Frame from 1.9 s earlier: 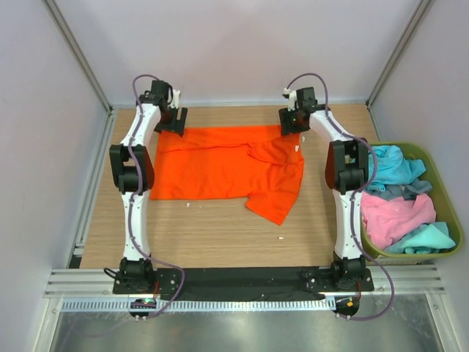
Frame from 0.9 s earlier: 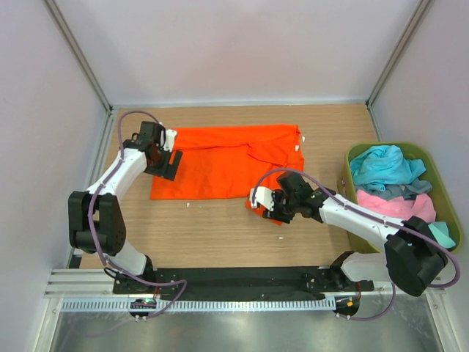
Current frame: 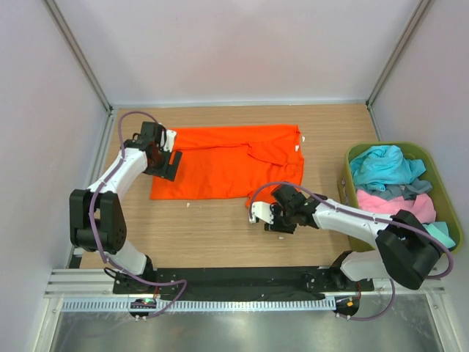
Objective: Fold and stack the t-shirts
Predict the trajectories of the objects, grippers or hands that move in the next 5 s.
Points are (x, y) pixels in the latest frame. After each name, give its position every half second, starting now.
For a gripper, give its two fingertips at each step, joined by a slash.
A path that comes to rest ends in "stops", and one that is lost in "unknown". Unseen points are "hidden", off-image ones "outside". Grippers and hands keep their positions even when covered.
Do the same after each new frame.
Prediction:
orange t-shirt: (232, 167) (232, 167) (232, 167) (232, 167) (230, 162) (230, 156) (229, 152) (229, 149) stops
robot's left gripper: (152, 174)/(172, 179) (141, 185)/(160, 183) (148, 199)/(161, 195) (156, 198)/(156, 198) (152, 183)/(153, 182) (149, 167)/(149, 167) (153, 158)/(153, 158) (158, 150)/(158, 150) (146, 143)/(163, 142) (157, 141)/(172, 142) (159, 147)/(173, 148)
robot's right gripper: (279, 229)/(279, 220) (277, 221)/(277, 220) (277, 221)/(277, 220) (277, 221)/(277, 220) (270, 195)/(270, 194) (286, 172)/(286, 172) (289, 146)/(289, 146) (283, 125)/(283, 125) (284, 123)/(294, 113) (271, 129)/(284, 125) (265, 143)/(277, 141)

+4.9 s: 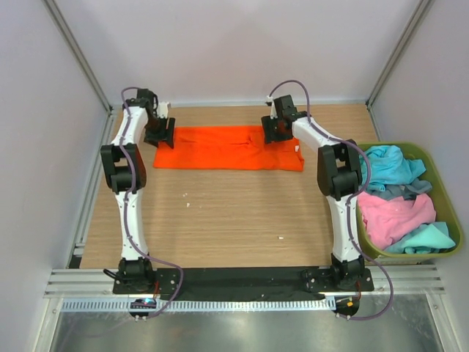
orange t-shirt: (229, 148) (228, 149) (226, 150) (226, 150) (226, 150) (223, 154) (223, 160) (229, 168) (232, 172) stops
robot's left gripper: (160, 146)/(173, 147) (155, 157)/(167, 158) (154, 175)/(165, 176) (166, 154)/(173, 156) (170, 167)/(174, 168) (169, 182)/(173, 184) (181, 197)/(184, 200) (204, 213)/(206, 217) (221, 220)/(223, 225) (238, 224)/(240, 228) (240, 213)/(249, 232)
robot's right gripper: (265, 143)/(278, 140) (262, 139)/(275, 137) (256, 129)/(269, 127) (259, 129)/(272, 126) (263, 132)/(277, 131) (262, 139)/(276, 138) (254, 128)/(267, 128) (249, 126)/(261, 125) (240, 124)/(252, 123) (231, 126)/(242, 124) (234, 116)/(248, 113)

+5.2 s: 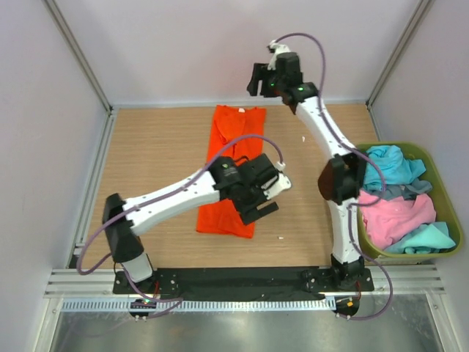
orange t-shirt: (233, 172) (233, 172) (233, 172) (233, 172) (233, 172) (236, 169) (237, 157) (239, 146) (238, 139) stops
robot's left gripper: (240, 197)/(251, 219) (188, 212)/(206, 207) (195, 232)/(209, 223) (194, 226)/(206, 218) (198, 228)/(201, 226) (207, 222)/(207, 222) (216, 192)/(216, 192) (214, 166)/(214, 166) (217, 148)/(217, 148) (204, 142)/(218, 137) (202, 172)/(216, 166)
robot's right gripper: (248, 89)/(265, 89) (259, 189)/(272, 197) (252, 223)/(262, 232) (247, 224)/(255, 232) (249, 227)/(250, 228) (263, 219)/(263, 219) (261, 190)/(261, 190) (265, 160)/(265, 160) (263, 149)/(263, 149) (262, 131)/(271, 140) (269, 164)/(278, 175)

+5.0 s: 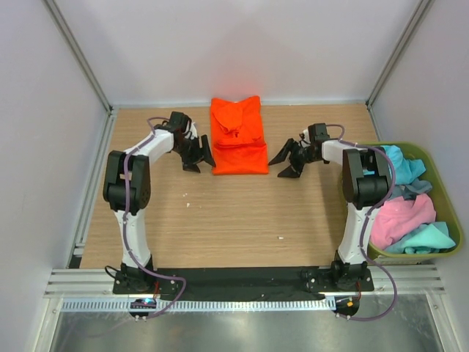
orange t-shirt: (238, 136) (238, 136) (238, 137) (235, 139) (235, 146) (234, 151) (229, 134) (228, 133) (229, 133) (227, 133) (201, 136)
robot's left gripper: (201, 171)/(215, 165) (207, 173)/(219, 167) (213, 171)/(218, 167) (216, 171)/(216, 171) (215, 171)/(215, 171) (216, 184)/(217, 184) (200, 111)/(212, 105) (190, 119)/(207, 114) (191, 134)/(206, 128) (206, 132)/(213, 127) (212, 133)/(213, 132)
robot's right gripper: (269, 165)/(278, 175) (262, 163)/(270, 173) (258, 166)/(265, 174) (263, 173)/(263, 173) (267, 166)/(267, 167) (268, 172)/(268, 172) (249, 97)/(257, 105) (248, 118)/(260, 127) (236, 120)/(246, 129) (238, 130)/(248, 139) (241, 130)/(254, 138)

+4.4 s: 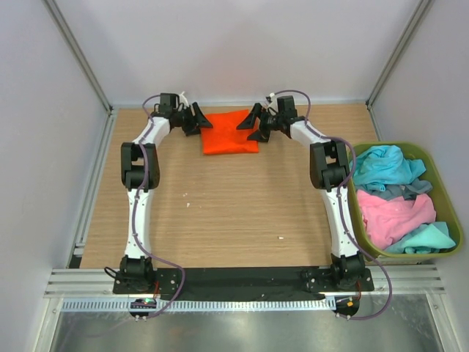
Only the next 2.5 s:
orange t-shirt: (229, 133) (204, 136) (178, 138) (154, 140) (137, 137) (128, 135)
robot's left gripper: (204, 132)/(213, 126) (212, 133)/(214, 132) (177, 126)/(178, 126) (130, 132)/(132, 132) (113, 136)/(114, 136) (100, 127)/(109, 128)
robot's right gripper: (238, 130)/(248, 139) (239, 130)/(250, 139) (273, 108)/(291, 111) (280, 126)/(299, 128) (287, 125)/(307, 127) (292, 132)/(313, 134)

